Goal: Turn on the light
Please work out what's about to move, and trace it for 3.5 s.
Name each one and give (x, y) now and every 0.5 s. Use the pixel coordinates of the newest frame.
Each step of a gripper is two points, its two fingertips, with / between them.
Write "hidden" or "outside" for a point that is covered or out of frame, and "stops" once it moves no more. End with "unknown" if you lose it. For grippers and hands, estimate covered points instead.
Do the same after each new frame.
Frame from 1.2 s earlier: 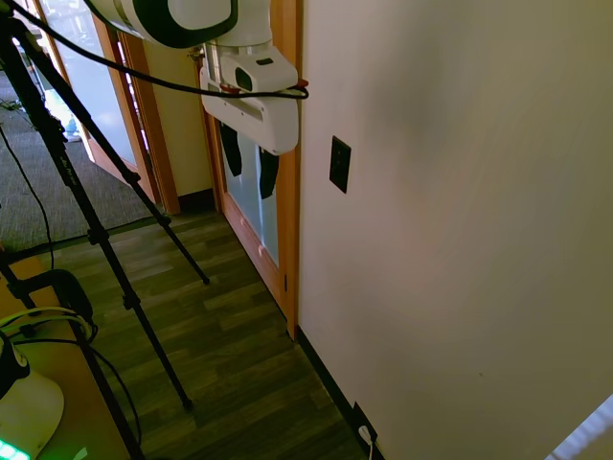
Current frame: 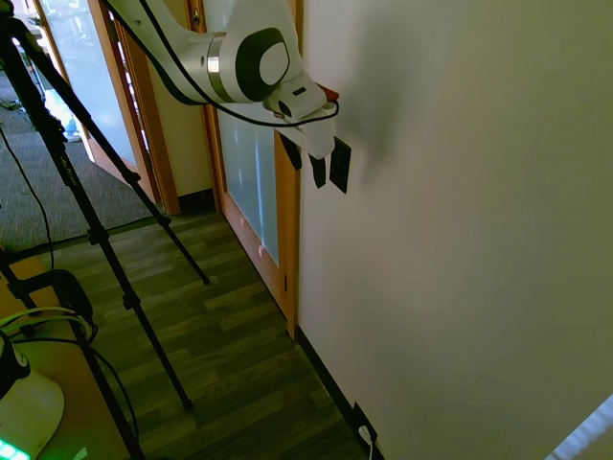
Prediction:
robot gripper: (298, 169)/(320, 187) (310, 169)/(331, 187) (320, 171)/(337, 187) (326, 175)/(337, 186) (331, 178)/(337, 184) (327, 170)/(332, 174) (321, 159)/(325, 161) (315, 149)/(318, 149)

